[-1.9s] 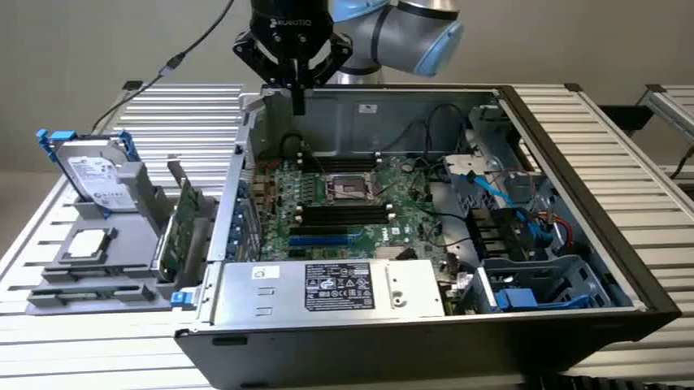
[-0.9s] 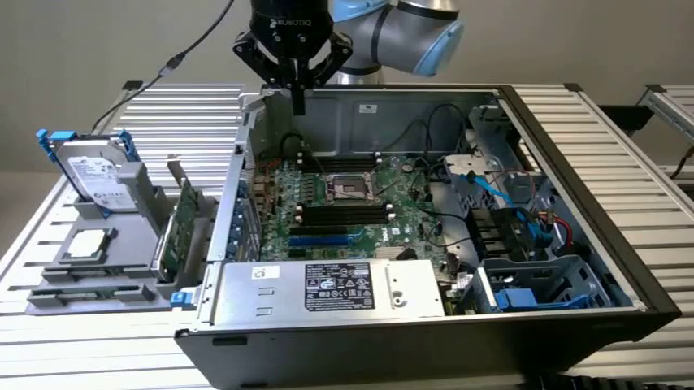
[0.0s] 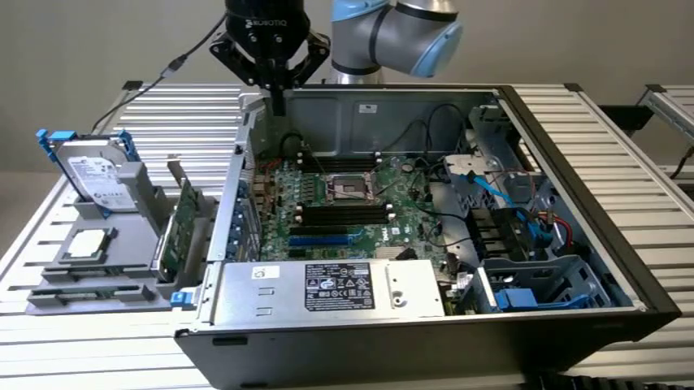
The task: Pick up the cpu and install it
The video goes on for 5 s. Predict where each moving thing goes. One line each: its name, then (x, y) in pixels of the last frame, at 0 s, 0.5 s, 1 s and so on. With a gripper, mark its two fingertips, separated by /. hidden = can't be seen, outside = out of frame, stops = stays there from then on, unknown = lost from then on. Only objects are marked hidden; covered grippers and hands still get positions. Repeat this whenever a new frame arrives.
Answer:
gripper: (280, 114)/(280, 114) (261, 114)/(261, 114) (242, 115)/(242, 115) (223, 116)/(223, 116) (204, 118)/(204, 118) (185, 120)/(184, 120) (162, 124)/(161, 124) (141, 128)/(141, 128) (121, 131)/(121, 131) (102, 134)/(101, 134) (83, 139)/(82, 139)

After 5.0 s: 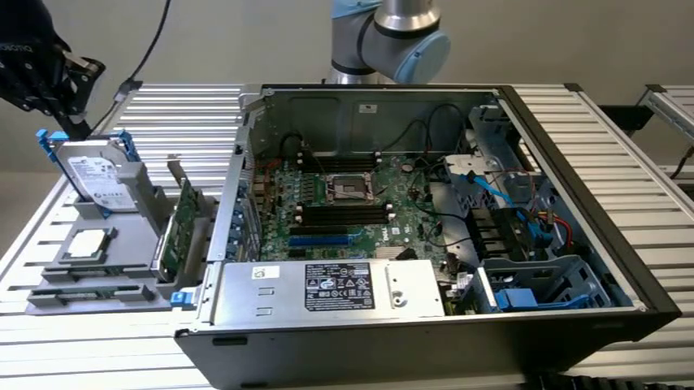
gripper: (83, 139)/(82, 139) (64, 145)/(64, 145) (51, 153)/(51, 153) (43, 163)/(42, 163) (40, 166)/(39, 166) (48, 168)/(28, 167) (54, 174)/(25, 172) (56, 180)/(21, 179) (58, 187)/(17, 185) (56, 193)/(16, 191) (58, 198)/(19, 197)

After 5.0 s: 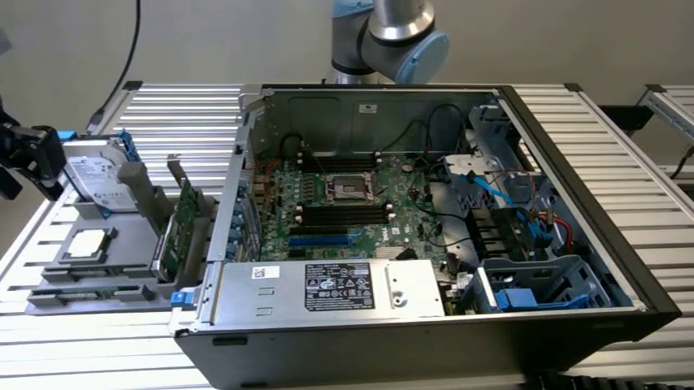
gripper: (58, 198)/(19, 197) (62, 202)/(23, 201) (66, 207)/(28, 206) (70, 210)/(33, 210) (76, 213)/(35, 213) (81, 216)/(38, 217) (85, 219)/(42, 220) (89, 222)/(46, 224) (92, 225)/(50, 228) (96, 228)/(54, 231) (99, 231)/(58, 234)

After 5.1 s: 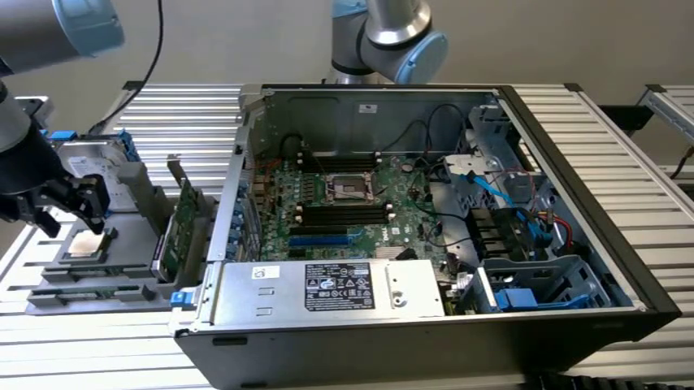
gripper: (100, 231)/(59, 235) (103, 234)/(63, 237) (105, 237)/(65, 240) (105, 240)/(67, 243) stops

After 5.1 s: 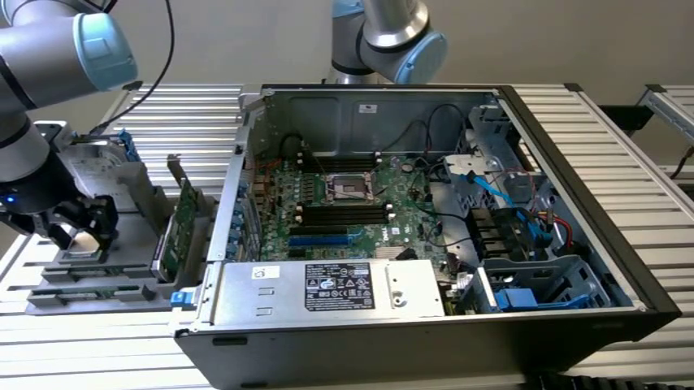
square silver CPU: (86, 243) (86, 243) (86, 243) (86, 243) (86, 243) (86, 243) (86, 243) (86, 243) (82, 239) (77, 234) (72, 229)
gripper: (107, 245)/(70, 246) (108, 245)/(70, 246) (108, 245)/(70, 246) (108, 245)/(70, 246) (108, 245)/(70, 246) (108, 245)/(70, 246) (105, 246)/(73, 246) (105, 246)/(74, 246) (104, 244)/(72, 244) (101, 240)/(69, 241) (95, 233)/(62, 234)

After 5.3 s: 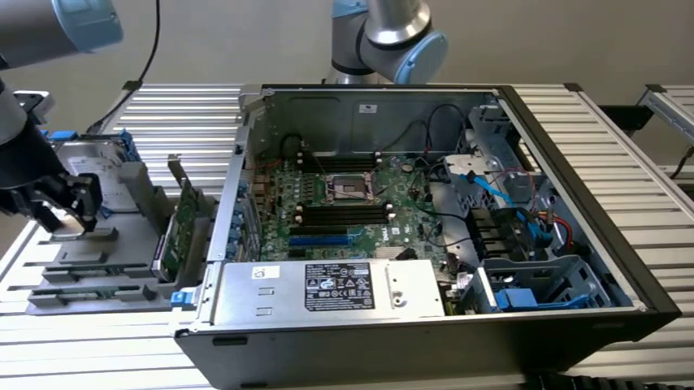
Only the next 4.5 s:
square silver CPU: (69, 226) (59, 216) (51, 205) (45, 194) (41, 182) (46, 173) (54, 166) (61, 158) (73, 151) (82, 146)
gripper: (90, 228)/(57, 228) (83, 218)/(48, 218) (75, 207)/(39, 207) (68, 195)/(30, 195) (67, 184)/(28, 184) (71, 174)/(31, 174) (80, 167)/(39, 166) (90, 161)/(49, 160) (100, 155)/(59, 154) (111, 150)/(70, 149)

